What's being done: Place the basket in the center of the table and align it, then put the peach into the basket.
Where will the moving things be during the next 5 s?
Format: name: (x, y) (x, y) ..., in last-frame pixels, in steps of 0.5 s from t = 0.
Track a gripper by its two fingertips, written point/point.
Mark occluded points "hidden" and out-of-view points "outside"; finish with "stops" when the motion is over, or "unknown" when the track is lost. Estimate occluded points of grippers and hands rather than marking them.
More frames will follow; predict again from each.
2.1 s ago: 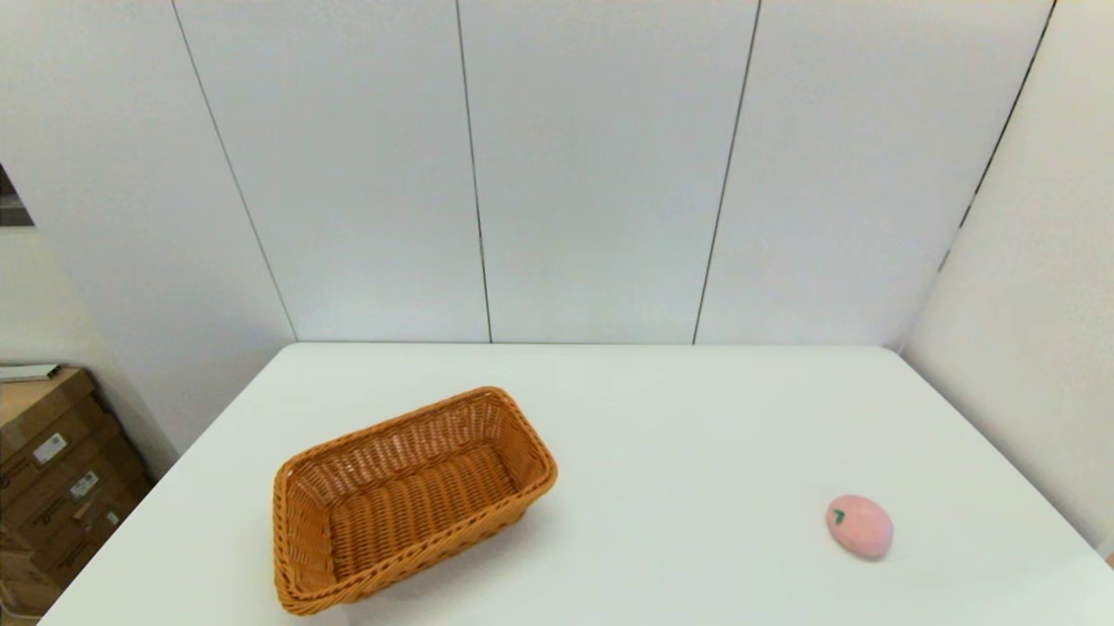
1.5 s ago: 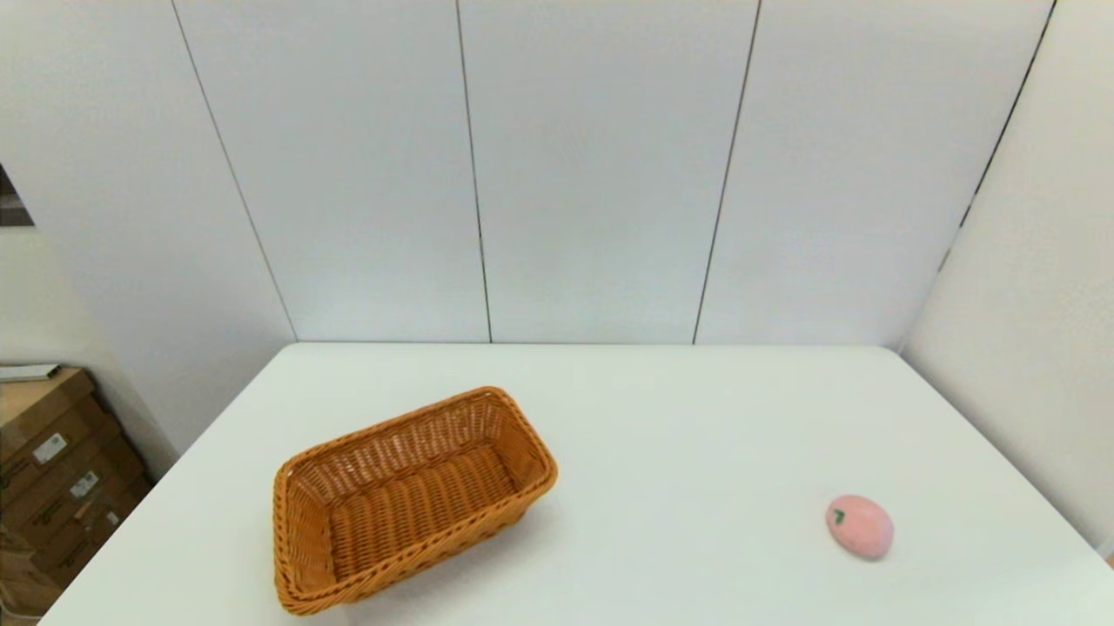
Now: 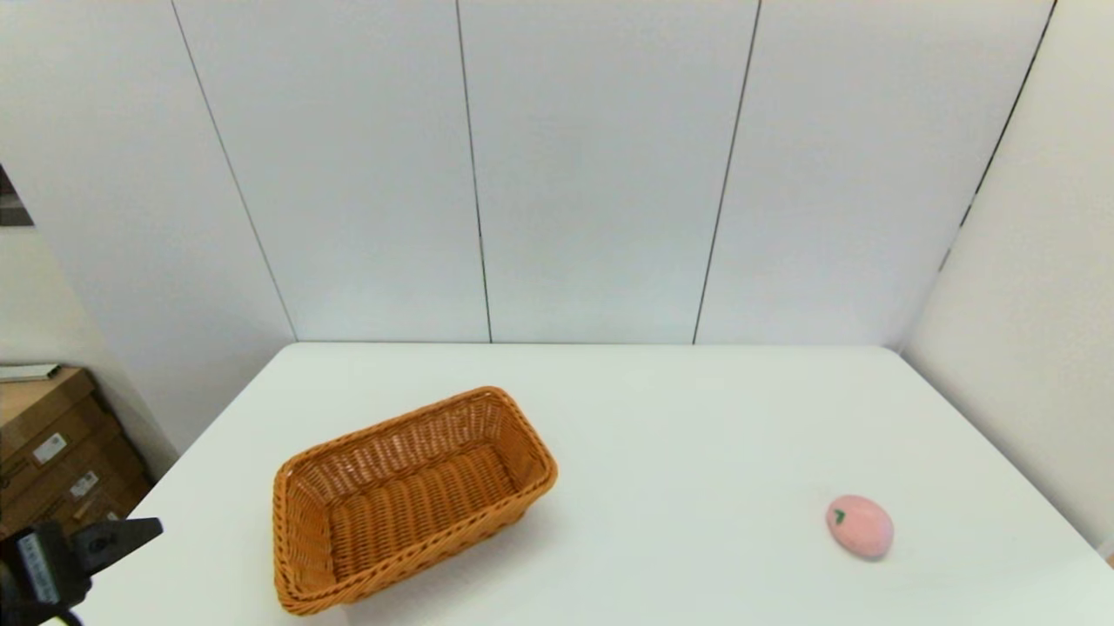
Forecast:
brown wicker basket: (413, 501) (413, 501) (413, 501) (413, 501) (422, 483) (482, 463) (571, 447) (595, 489) (619, 515) (628, 520) (627, 520)
left gripper: (160, 525)/(115, 518) (248, 522)/(189, 547) (336, 519)/(263, 576) (365, 523)/(299, 574) (350, 513)/(314, 538) (385, 491)/(363, 504) (456, 466)/(435, 476) (485, 497)/(466, 506) (508, 519)/(490, 528) (516, 527)/(497, 535) (516, 527)/(498, 536)

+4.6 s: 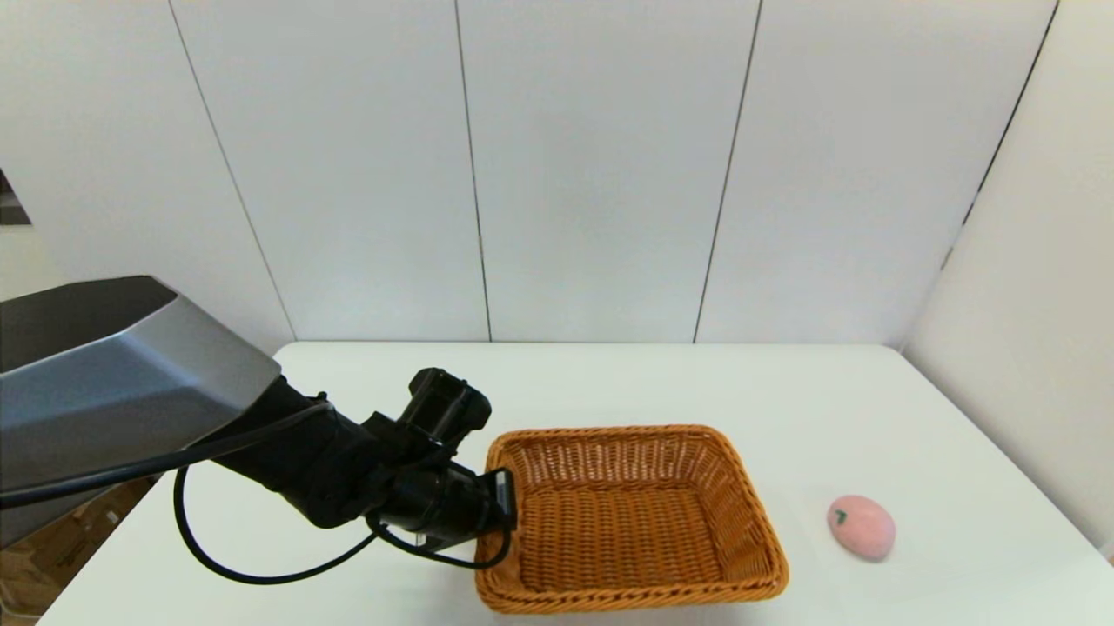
left gripper: (517, 527)/(498, 536) (516, 527)/(498, 536) (514, 528)/(496, 537) (518, 519)/(488, 532) (527, 499)/(475, 520) (446, 393)/(387, 388) (182, 368)/(107, 371) outside outside outside outside

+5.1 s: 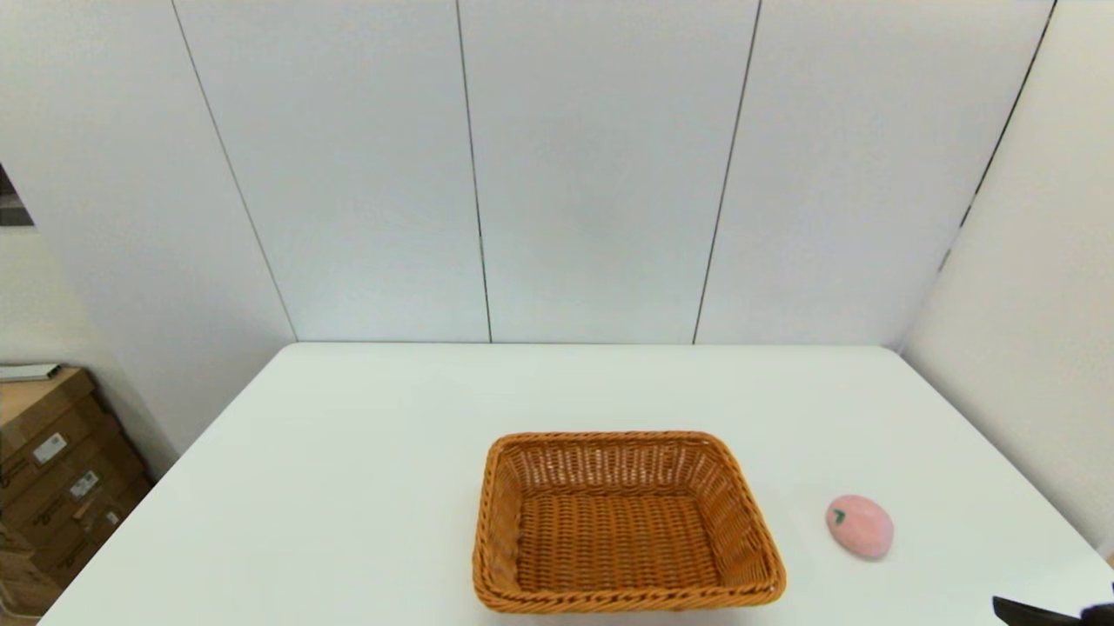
pink peach: (860, 527) (860, 527) (860, 527) (860, 527) (860, 526) (862, 486) (782, 413) (694, 434) (669, 475) (669, 506) (670, 538)
right gripper: (994, 605)/(1107, 584) (900, 564)/(983, 534) (840, 537)/(905, 502) (835, 533)/(893, 502) (844, 527)/(880, 509) (850, 482)/(882, 471) (774, 413)/(807, 403) (690, 437)/(724, 424) (737, 442)/(788, 420) (842, 419)/(920, 386) (947, 396)/(1053, 352)

